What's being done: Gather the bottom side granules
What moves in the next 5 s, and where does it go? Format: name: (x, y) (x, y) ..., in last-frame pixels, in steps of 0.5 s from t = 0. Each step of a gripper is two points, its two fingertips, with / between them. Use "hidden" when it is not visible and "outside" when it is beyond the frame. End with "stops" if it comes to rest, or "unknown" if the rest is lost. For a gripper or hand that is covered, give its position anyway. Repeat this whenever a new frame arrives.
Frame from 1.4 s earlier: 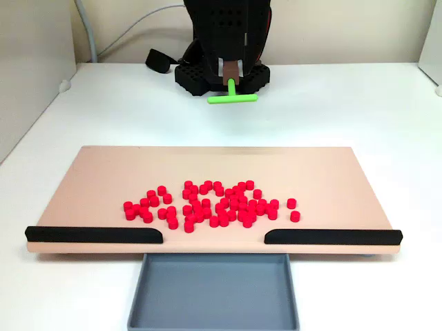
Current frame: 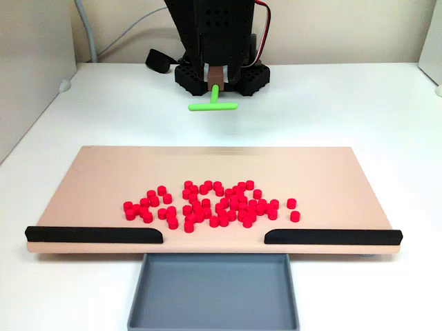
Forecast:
green T-shaped pusher with brown handle: (214, 91) (217, 101) (220, 110) (223, 127) (223, 142) (221, 149) (218, 155) (217, 162) (217, 167) (217, 171) (217, 173)
black robot gripper: (206, 77)/(227, 77) (209, 86)/(230, 86) (211, 94)/(233, 94) (214, 110)/(234, 110) (214, 126)/(234, 126) (212, 133)/(232, 133) (210, 140)/(230, 140) (208, 147)/(229, 147) (208, 152)/(229, 152) (207, 156)/(229, 156) (207, 159)/(229, 159)

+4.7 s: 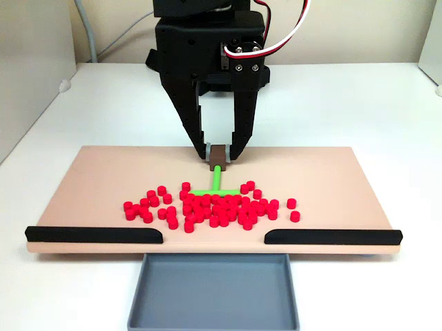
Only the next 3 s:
green T-shaped pusher with brown handle: (217, 172) (217, 173) (215, 164) (217, 121) (219, 96) stops
black robot gripper: (207, 158)/(229, 158) (207, 158)/(229, 159) (208, 146)/(229, 147) (209, 107)/(231, 108) (210, 84)/(232, 84) stops

